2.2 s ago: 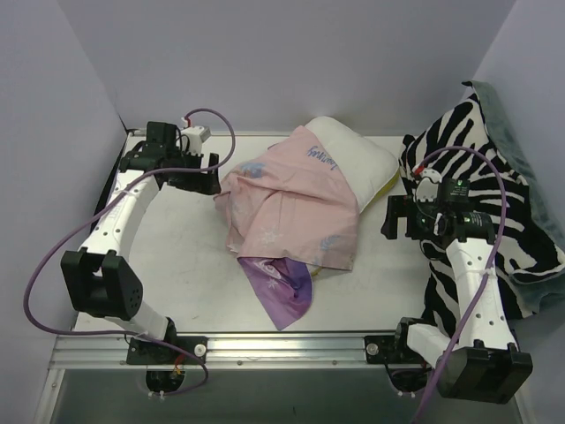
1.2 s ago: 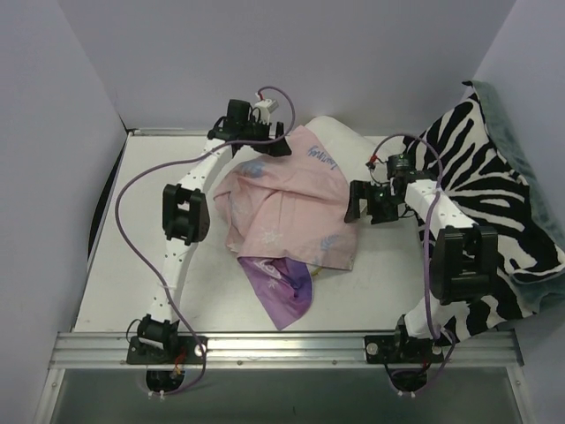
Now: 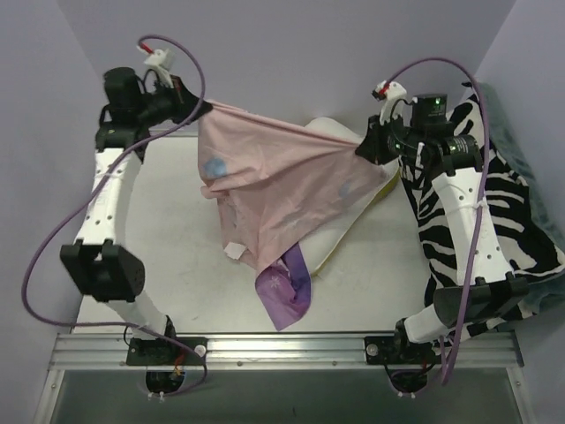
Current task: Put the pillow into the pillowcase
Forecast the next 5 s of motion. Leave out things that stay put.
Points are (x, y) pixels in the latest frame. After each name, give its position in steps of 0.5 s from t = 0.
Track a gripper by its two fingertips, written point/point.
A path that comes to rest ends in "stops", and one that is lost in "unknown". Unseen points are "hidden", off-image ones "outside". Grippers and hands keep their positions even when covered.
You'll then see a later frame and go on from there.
pink printed pillowcase: (278, 194) (232, 194) (207, 214) (189, 219) (169, 220) (170, 223) (174, 213) (179, 202) (183, 201) stops
white pillow with yellow band: (313, 196) (313, 196) (313, 196) (313, 196) (313, 196) (313, 197) (319, 207) (325, 214) (326, 215) (340, 221) (358, 230)
robot's left gripper: (210, 104)/(210, 104) (92, 160)/(92, 160) (67, 170)/(67, 170) (94, 159)/(94, 159) (92, 171)/(123, 173) (187, 209)/(205, 220) (207, 197)/(218, 201) (226, 161)/(245, 165) (137, 166)/(159, 170) (151, 212)/(170, 215) (147, 212)/(166, 214)
robot's right gripper: (359, 151)/(361, 150) (317, 115)/(319, 113) (292, 98)/(294, 94) (225, 116)/(227, 114) (252, 160)/(267, 133) (318, 217)/(336, 197) (333, 235)/(353, 223) (341, 239)/(360, 227) (266, 202)/(280, 192) (267, 203)/(281, 197) (306, 221)/(325, 212)

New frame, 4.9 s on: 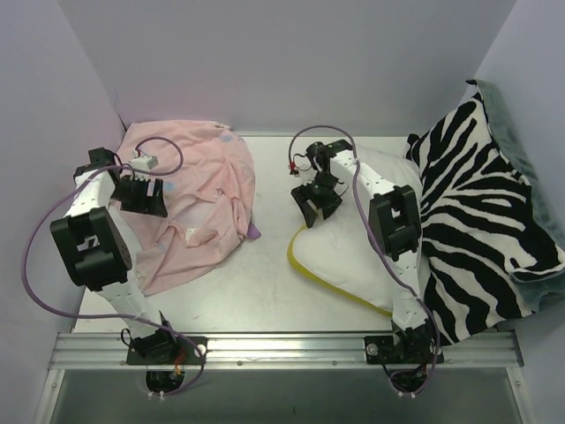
pink printed pillowcase: (185, 201) (185, 201) (187, 202) (192, 213) (196, 228) (196, 228) (195, 243) (194, 255) (194, 240) (193, 212) (192, 210)
white pillow with yellow band: (360, 230) (342, 235) stops
robot's left gripper: (148, 212)/(167, 215) (140, 209)/(160, 212) (137, 217)/(156, 220) (153, 254)/(153, 254) (144, 217)/(167, 224) (154, 194)/(174, 199) (136, 223)/(136, 223) (124, 234)/(146, 236) (180, 214)/(193, 220) (177, 170)/(192, 173) (185, 177)/(205, 181)
robot's right gripper: (310, 227)/(325, 219) (244, 219)/(264, 206) (253, 224)/(255, 223) (291, 182)/(293, 182) (289, 184)/(290, 183) (294, 182)/(296, 181) (289, 181)/(291, 179) (277, 190)/(294, 173) (305, 187)/(331, 171) (356, 219)/(382, 205) (371, 245)/(358, 214)

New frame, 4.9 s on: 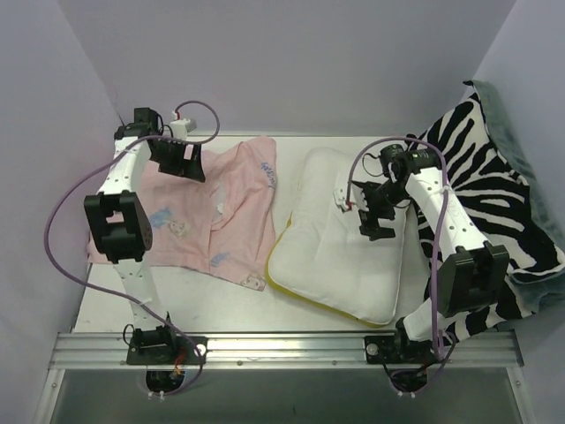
white pillow with yellow band: (342, 235) (342, 235) (329, 229) (325, 207) (326, 216) (329, 223) (329, 223) (339, 209) (366, 184) (379, 177) (377, 176)
robot's left gripper: (185, 176)/(205, 180) (180, 217)/(201, 220) (169, 220)/(191, 221) (157, 203)/(179, 203) (157, 200)/(180, 200) (166, 205)/(188, 205) (182, 205)/(204, 207) (214, 194)/(230, 196) (271, 219)/(279, 222) (289, 211)/(303, 216) (259, 227)/(271, 232)
robot's right gripper: (370, 240)/(361, 208) (361, 263)/(341, 238) (336, 246)/(334, 244) (338, 203)/(339, 199) (315, 217)/(317, 215) (306, 223)/(317, 196) (300, 237)/(300, 219) (318, 200)/(319, 199) (362, 170)/(364, 169) (378, 165)/(380, 165) (372, 164)/(374, 164)

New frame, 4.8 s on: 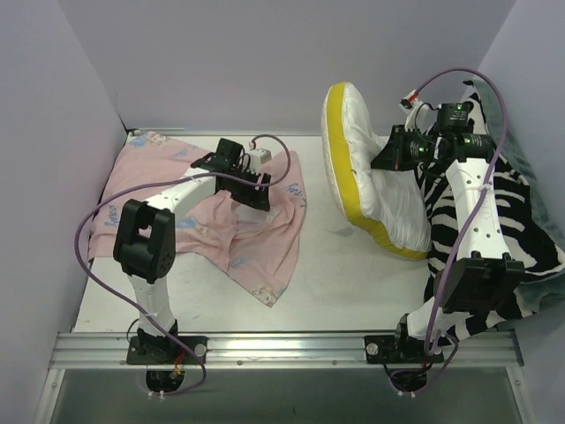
pink printed pillowcase: (201, 210) (205, 213) (222, 224) (222, 224) (222, 224) (222, 224) (222, 224) (220, 223) (220, 223) (218, 223) (213, 223)
white pillow with yellow band: (375, 177) (380, 175) (387, 175) (377, 195) (376, 202) (370, 210) (350, 244) (342, 242) (336, 230) (340, 211) (332, 202)
robot's left gripper: (255, 204)/(270, 210) (289, 243)/(291, 244) (283, 237)/(296, 245) (267, 229)/(278, 236) (266, 227)/(276, 234) (271, 224)/(271, 224) (269, 206)/(269, 206) (262, 209)/(262, 209) (264, 215)/(264, 215) (264, 219)/(264, 219) (268, 228)/(268, 228)
robot's right gripper: (372, 165)/(374, 164) (379, 162)/(381, 162) (385, 163)/(387, 163) (364, 191)/(366, 191) (367, 198)/(368, 198) (365, 204)/(366, 204) (335, 246)/(336, 245) (333, 244)/(334, 243) (317, 228)/(319, 227) (317, 203)/(319, 203) (296, 203)/(298, 204)

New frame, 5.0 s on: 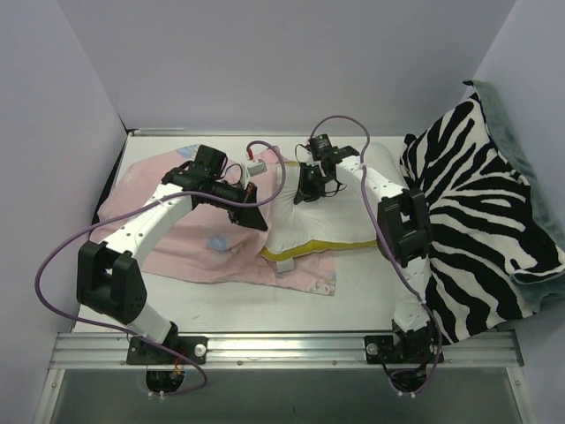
pink printed pillowcase: (213, 223) (210, 223) (209, 219) (207, 218) (205, 216) (207, 216) (204, 229) (196, 246) (190, 252) (188, 271) (191, 272)
white pillow with yellow band: (332, 201) (332, 197) (330, 203) (330, 203) (328, 202) (328, 201) (313, 194) (298, 187) (293, 184) (315, 217) (327, 243)
robot's left gripper: (268, 228)/(268, 228) (282, 209)/(282, 209) (247, 203)/(258, 213) (247, 247)/(257, 259) (249, 246)/(260, 258) (263, 251)/(263, 251) (292, 251)/(292, 251) (275, 242)/(281, 253) (215, 158)/(230, 163) (250, 198)/(260, 201) (254, 180)/(269, 185)
robot's right gripper: (296, 202)/(298, 203) (291, 199)/(294, 200) (292, 194)/(308, 200) (288, 235)/(301, 237) (291, 236)/(294, 237) (291, 236)/(292, 237) (286, 229)/(288, 230) (289, 215)/(294, 218) (282, 185)/(296, 186) (291, 248)/(298, 249) (312, 192)/(333, 192)

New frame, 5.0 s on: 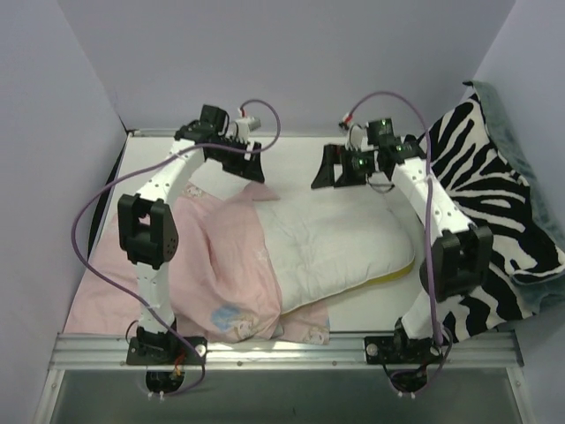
pink printed pillowcase: (191, 272) (190, 273) (185, 275) (189, 261) (194, 245) (201, 236) (199, 227) (195, 224) stops
white pillow with yellow band: (328, 245) (327, 245) (324, 248) (321, 242) (328, 233) (335, 229) (330, 224) (328, 223) (328, 230) stops
robot's left gripper: (250, 176)/(265, 181) (240, 188)/(256, 193) (259, 192)/(259, 192) (298, 170)/(298, 170) (272, 152)/(287, 154) (207, 200)/(222, 221) (205, 233)/(217, 261) (248, 276)/(235, 304) (265, 284)/(265, 284) (280, 272)/(263, 298) (256, 271)/(239, 294)
robot's right gripper: (311, 187)/(333, 186) (298, 211)/(320, 203) (302, 210)/(304, 209) (294, 201)/(296, 201) (327, 189)/(338, 191) (296, 250)/(309, 224) (297, 267)/(300, 257) (293, 251)/(294, 249) (289, 252)/(291, 249) (283, 246)/(285, 244) (285, 250)/(287, 248)

